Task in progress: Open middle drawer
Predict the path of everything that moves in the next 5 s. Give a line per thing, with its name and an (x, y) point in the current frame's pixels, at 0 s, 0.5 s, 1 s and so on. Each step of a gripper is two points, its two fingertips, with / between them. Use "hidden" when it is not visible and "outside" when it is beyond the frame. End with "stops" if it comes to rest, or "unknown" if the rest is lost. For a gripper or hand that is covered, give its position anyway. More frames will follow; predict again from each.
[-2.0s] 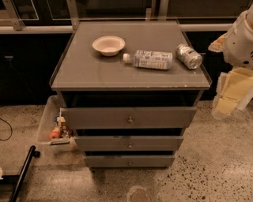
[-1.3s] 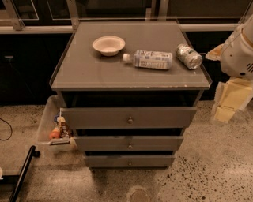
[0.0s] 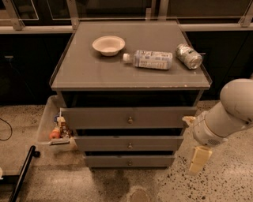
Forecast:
robot gripper: (183, 119)/(192, 175) (181, 121)/(191, 175) (179, 127)/(187, 178) (177, 133)/(183, 180) (175, 134)/(180, 180) (174, 134)/(178, 180) (173, 133)/(177, 179) (167, 131)/(170, 175) (159, 131)/(164, 172) (154, 130)/(160, 170) (148, 130)/(155, 168)

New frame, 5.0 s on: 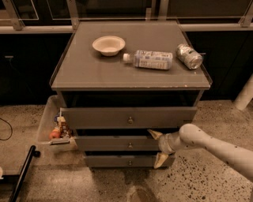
gray drawer with knob: (129, 140) (129, 140) (129, 140) (129, 140) (129, 141) (129, 144) (129, 144) (129, 146) stops
robot gripper: (148, 130)/(155, 168) (149, 129)/(155, 166) (149, 130)/(154, 164) (149, 132)/(152, 158) (149, 136)/(149, 150) (149, 139)/(150, 154) (149, 140)/(151, 159) (151, 143)/(151, 157) (151, 144)/(151, 158) stops

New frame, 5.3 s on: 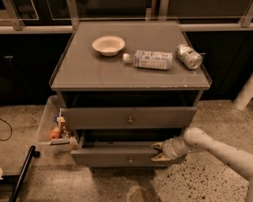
gray drawer with knob: (129, 148) (129, 149) (129, 149) (129, 149) (129, 152) (129, 155) (128, 156) (128, 156) (129, 157) (129, 158) (129, 160)
robot gripper: (151, 146)/(151, 159) (152, 148)/(153, 161) (152, 148)/(153, 161) (152, 148)/(153, 162) (153, 153)/(156, 173) (155, 158)/(156, 174) (156, 161)/(157, 174) (156, 160)/(157, 174) (156, 162)/(157, 176) (157, 165)/(158, 179) (158, 167)/(159, 181)

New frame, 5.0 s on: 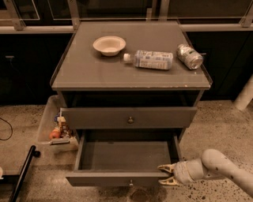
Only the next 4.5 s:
robot gripper: (158, 167)/(159, 181) (157, 168)/(159, 183) (158, 168)/(159, 182) (157, 168)/(159, 183) (158, 171)/(160, 188) (158, 172)/(160, 187) (158, 172)/(160, 187) (158, 172)/(160, 187) (159, 173)/(164, 198) (161, 163)/(175, 200)

